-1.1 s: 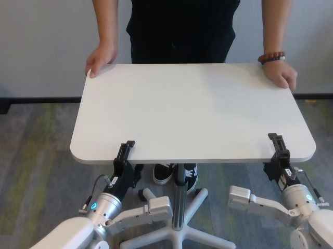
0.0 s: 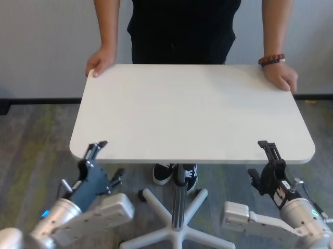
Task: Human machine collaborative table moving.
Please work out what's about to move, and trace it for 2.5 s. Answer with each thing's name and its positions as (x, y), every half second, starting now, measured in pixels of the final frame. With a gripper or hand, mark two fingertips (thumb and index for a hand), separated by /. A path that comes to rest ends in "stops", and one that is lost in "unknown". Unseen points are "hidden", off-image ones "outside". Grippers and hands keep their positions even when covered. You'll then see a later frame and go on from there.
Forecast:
left gripper: (105, 142)/(122, 170) (97, 135)/(123, 165) (93, 136)/(124, 168) (94, 138)/(127, 171) (92, 140)/(124, 173) (89, 141)/(121, 175)
right gripper: (261, 142)/(251, 171) (276, 129)/(250, 158) (283, 128)/(248, 155) (285, 127)/(246, 154) (288, 126)/(248, 154) (291, 127)/(251, 154)
hand on the left: (95, 76)/(87, 75) (89, 79)/(85, 82) (88, 83)/(85, 85) stops

